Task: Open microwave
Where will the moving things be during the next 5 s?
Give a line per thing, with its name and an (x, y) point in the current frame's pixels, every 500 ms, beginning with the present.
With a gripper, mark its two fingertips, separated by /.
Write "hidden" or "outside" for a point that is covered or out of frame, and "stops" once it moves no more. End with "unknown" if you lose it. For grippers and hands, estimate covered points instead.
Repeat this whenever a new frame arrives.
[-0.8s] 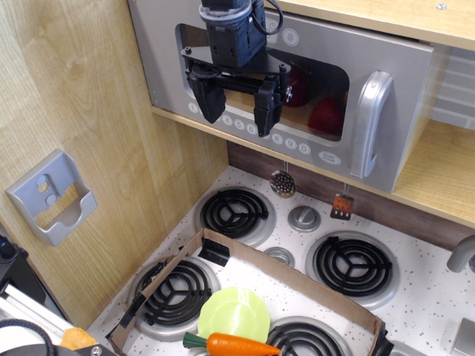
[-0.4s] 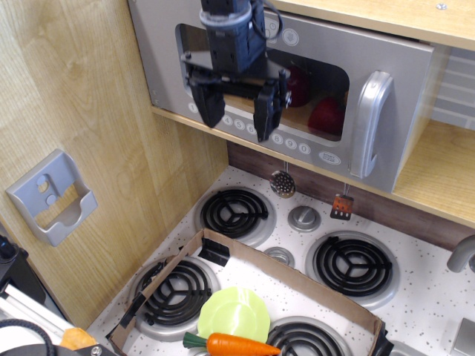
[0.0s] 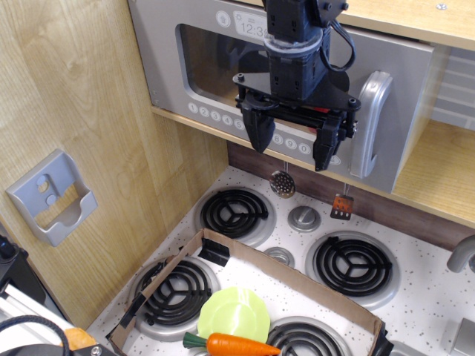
gray microwave door: (278, 89) (278, 89) (278, 89) (278, 89) (276, 91) (267, 102) (259, 111) (260, 110) (261, 110) (261, 110) (256, 114)
black robot gripper: (260, 152)/(319, 171) (299, 153)/(365, 175) (330, 129)/(396, 151) (327, 129)/(382, 146) (329, 137)/(369, 149) (315, 179)/(359, 188) (298, 214)/(353, 222) outside outside outside (343, 145)/(405, 174)

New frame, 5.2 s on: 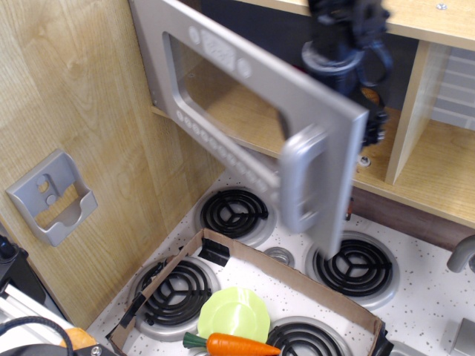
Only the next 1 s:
gray microwave door: (251, 119) (184, 154) (107, 169)
black robot gripper: (291, 147)/(350, 171) (230, 186)/(287, 208) (176, 203)/(233, 220)

